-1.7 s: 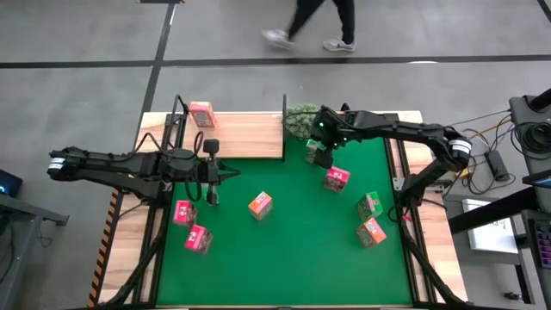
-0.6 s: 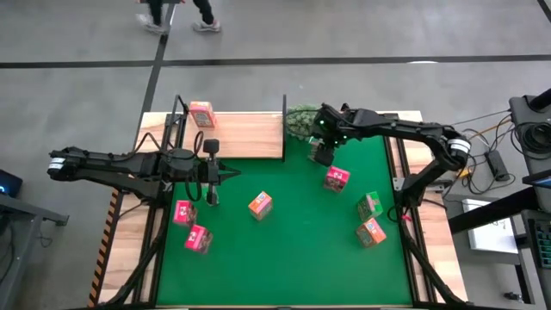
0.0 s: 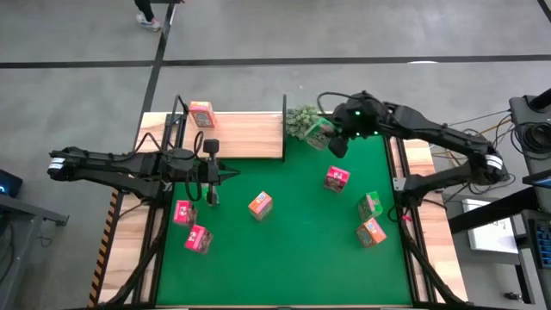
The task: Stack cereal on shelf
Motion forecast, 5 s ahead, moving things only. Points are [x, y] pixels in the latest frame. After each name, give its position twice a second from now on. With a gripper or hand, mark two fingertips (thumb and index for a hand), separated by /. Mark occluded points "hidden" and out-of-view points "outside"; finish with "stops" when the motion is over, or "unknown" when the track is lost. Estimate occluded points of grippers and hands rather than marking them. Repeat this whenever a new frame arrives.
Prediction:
green cereal box: [320, 133] [292, 128] [266, 127] [246, 132] [247, 135] [261, 135] stops
robot's left gripper: [241, 172]/[241, 172] [241, 172]/[241, 172] [241, 171]/[241, 171] [241, 171]/[241, 171] [241, 171]/[241, 171] [241, 171]/[241, 171] [241, 171]/[241, 171] [247, 172]/[247, 172] [251, 174]/[251, 174] stops
robot's right gripper: [324, 133]/[327, 127] [307, 126]/[310, 119] [270, 128]/[272, 120] [251, 132]/[252, 125] [249, 136]/[250, 128] [250, 134]/[252, 123] [259, 130]/[260, 123] [273, 137]/[273, 137] stops

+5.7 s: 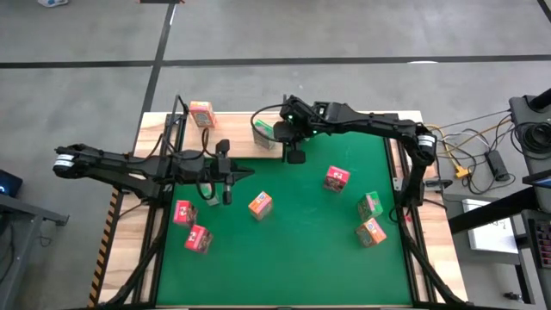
green cereal box: [263, 133] [263, 133] [263, 133] [263, 133] [263, 133] [263, 133] [258, 129] [254, 122] stops
robot's left gripper: [255, 171]/[255, 171] [254, 158]/[254, 158] [255, 152]/[255, 152] [253, 154]/[253, 154] [248, 160]/[248, 160] [246, 161]/[246, 161] [246, 161]/[246, 161] [246, 161]/[246, 161] [246, 161]/[246, 161] [245, 159]/[245, 159] [246, 168]/[246, 168]
robot's right gripper: [278, 141]/[278, 141] [284, 146]/[284, 146] [284, 148]/[284, 148] [283, 139]/[283, 139] [270, 137]/[270, 137] [271, 134]/[271, 134] [261, 132]/[261, 132] [259, 119]/[259, 119] [256, 123]/[256, 123] [246, 120]/[246, 120] [257, 136]/[257, 136]

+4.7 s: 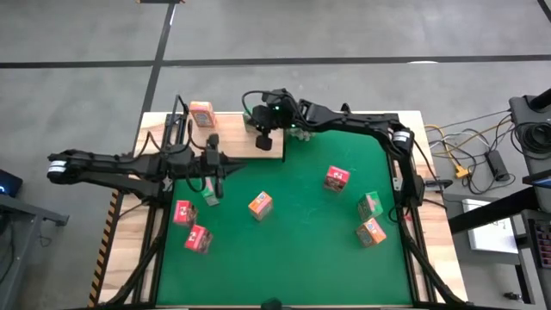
green cereal box: [253, 121] [253, 121] [253, 121] [254, 120] [255, 120] [255, 121] [256, 121] [260, 119] [262, 116] stops
hand on the right: outside outside outside outside [291, 308]/[294, 300] [286, 308]/[287, 304] [279, 307]/[278, 297] [285, 307]/[288, 294] [288, 307]/[290, 296] [285, 308]/[287, 304] [290, 308]/[293, 302]
robot's left gripper: [246, 163]/[246, 163] [247, 168]/[247, 168] [236, 165]/[236, 165] [230, 163]/[230, 163] stops
robot's right gripper: [247, 123]/[247, 123] [254, 139]/[254, 139] [243, 121]/[243, 121] [253, 116]/[253, 116] [259, 114]/[259, 114] [253, 108]/[253, 108] [248, 110]/[248, 110] [256, 106]/[256, 106] [259, 102]/[259, 102] [256, 108]/[256, 108] [261, 109]/[261, 109]

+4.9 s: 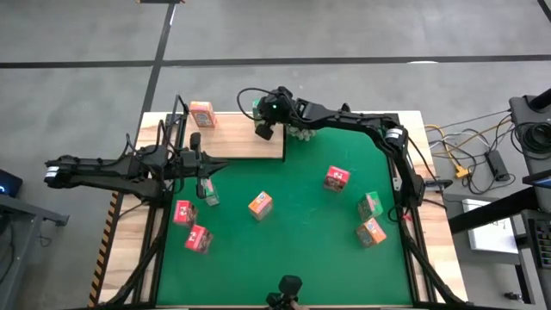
robot's left gripper: [230, 162]/[230, 162] [230, 162]/[230, 162] [230, 162]/[230, 162] [230, 162]/[230, 162] [230, 162]/[230, 162] [230, 162]/[230, 162] [230, 162]/[230, 162] [230, 162]/[230, 162] [233, 169]/[233, 169] [240, 188]/[240, 188] [256, 207]/[256, 207]
robot's right gripper: [261, 109]/[261, 109] [258, 112]/[258, 112] [253, 102]/[253, 102] [258, 106]/[258, 106] [259, 106]/[259, 106] [262, 105]/[262, 105] [256, 104]/[256, 104] [255, 125]/[255, 125] [267, 149]/[267, 149] [272, 151]/[272, 151] [279, 152]/[279, 152]

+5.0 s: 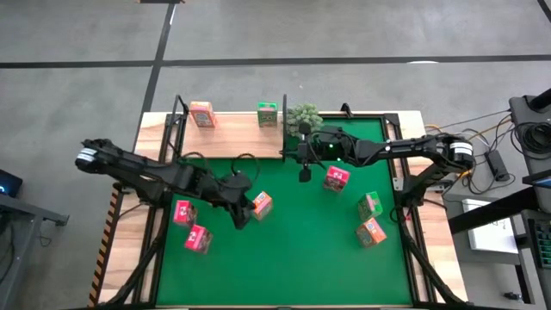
robot's left gripper: [256, 207]/[256, 207] [249, 224]/[249, 224] [210, 251]/[210, 251] [195, 236]/[204, 240] [192, 234]/[206, 240] [194, 235]/[205, 240] [189, 231]/[203, 237] [190, 232]/[204, 237] [189, 232]/[204, 237] [196, 234]/[209, 240] [199, 236]/[209, 241]

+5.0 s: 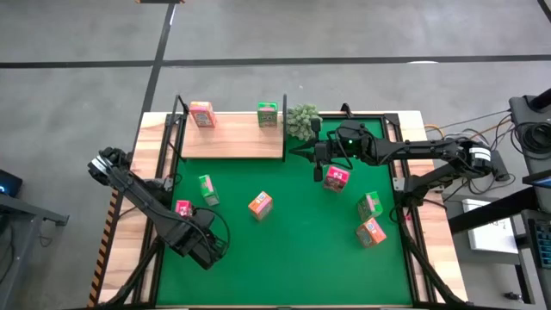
pink cereal box: hidden hidden [238, 216] hidden [234, 126] [235, 121] [236, 116] stops
robot's left gripper: [199, 236]/[209, 241] [201, 238]/[210, 243] [229, 220]/[233, 230] [232, 164]/[233, 174] [231, 118]/[230, 128] [230, 109]/[229, 117] [234, 109]/[233, 117] stops

